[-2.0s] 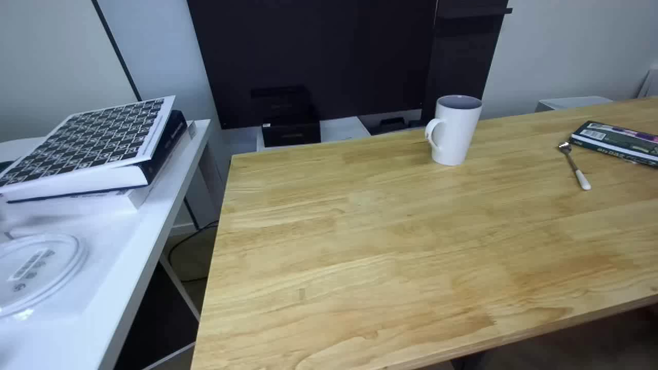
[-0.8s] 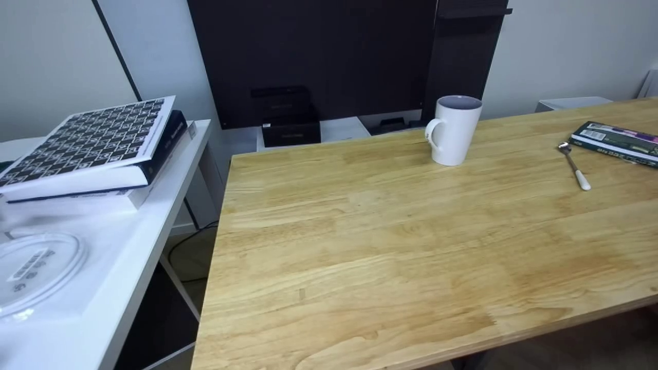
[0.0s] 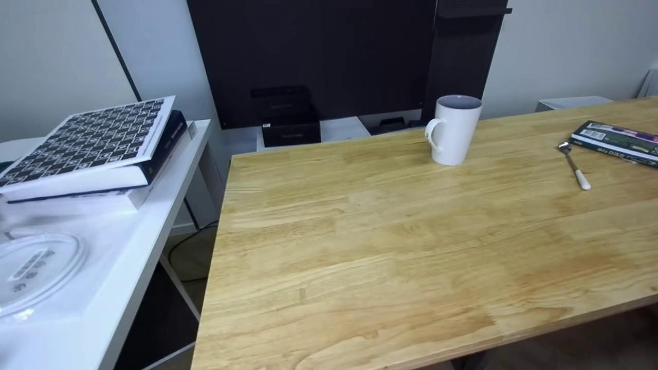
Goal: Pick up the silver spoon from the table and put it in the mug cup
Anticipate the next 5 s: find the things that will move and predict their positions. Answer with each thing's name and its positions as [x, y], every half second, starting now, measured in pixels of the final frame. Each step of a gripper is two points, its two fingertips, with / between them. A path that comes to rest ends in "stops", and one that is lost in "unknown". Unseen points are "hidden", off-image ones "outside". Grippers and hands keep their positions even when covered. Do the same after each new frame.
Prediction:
gripper: outside outside outside outside outside outside outside/[633, 22] outside/[612, 78] outside/[606, 88] outside/[601, 94] [642, 105]/[580, 95]

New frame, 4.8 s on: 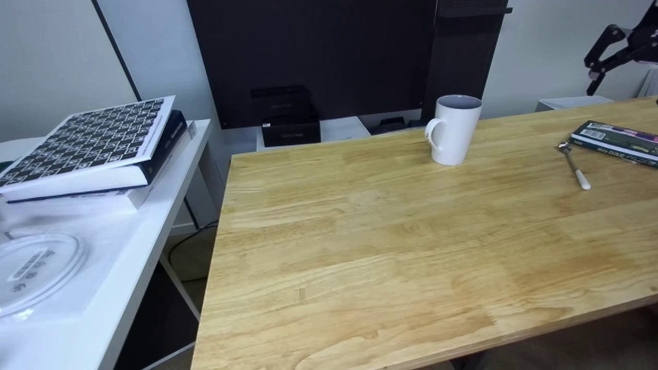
silver spoon with white handle: [575, 166] [575, 166] [575, 166] [575, 166] [575, 166] [575, 166] [575, 166] [575, 166] [574, 165] [573, 159] [572, 140]
gripper: [656, 103]/[591, 94] [628, 117]/[568, 108] [620, 140]/[560, 132] [611, 148]/[553, 140] [602, 163]/[547, 154] [602, 170]/[547, 160] [605, 174]/[550, 164] [607, 179]/[553, 169] [587, 182]/[561, 177] [582, 179]/[574, 178] [579, 150]/[570, 149]

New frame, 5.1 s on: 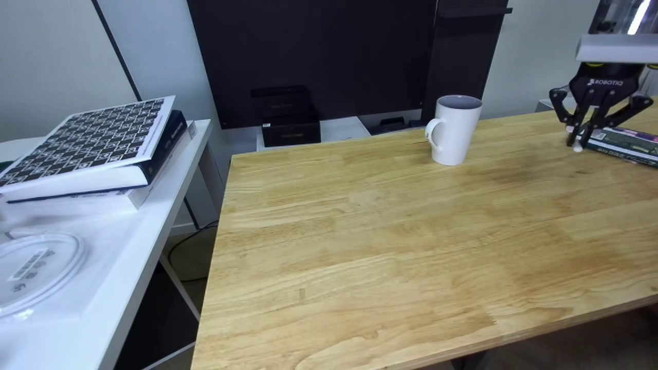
silver spoon with white handle: [572, 137] [569, 107] [556, 64] [537, 33] [516, 30] [495, 32] [482, 34] [482, 33] [482, 33] [476, 33] [468, 33]
gripper: [579, 145]/[570, 144] [581, 114]/[570, 113] [560, 62]/[550, 59] [543, 16]/[534, 14] [501, 8]/[493, 7] [481, 13]/[474, 11] [481, 12]/[473, 11] [481, 12]/[473, 11] [481, 12]/[473, 11] [476, 3]/[469, 2] [467, 6]/[460, 5]

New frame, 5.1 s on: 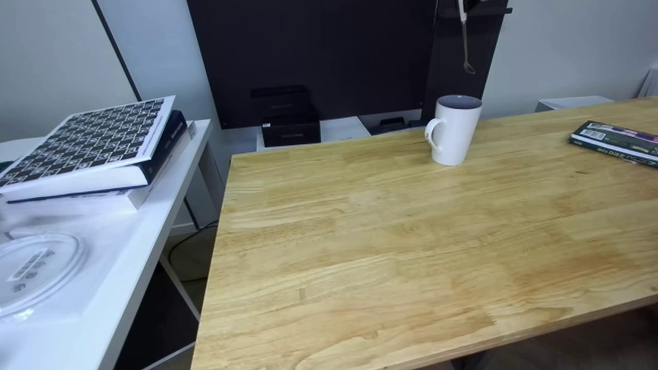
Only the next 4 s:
silver spoon with white handle: [466, 33] [454, 48] [449, 58] [449, 66] [449, 87] [449, 108] [448, 123] stops
gripper: [463, 10]/[457, 9] [452, 33]/[446, 32] [447, 45]/[441, 43] [448, 49]/[443, 48] [460, 46]/[440, 41] [492, 48]/[437, 43] [546, 26]/[474, 34] outside/[539, 18] outside/[542, 8]

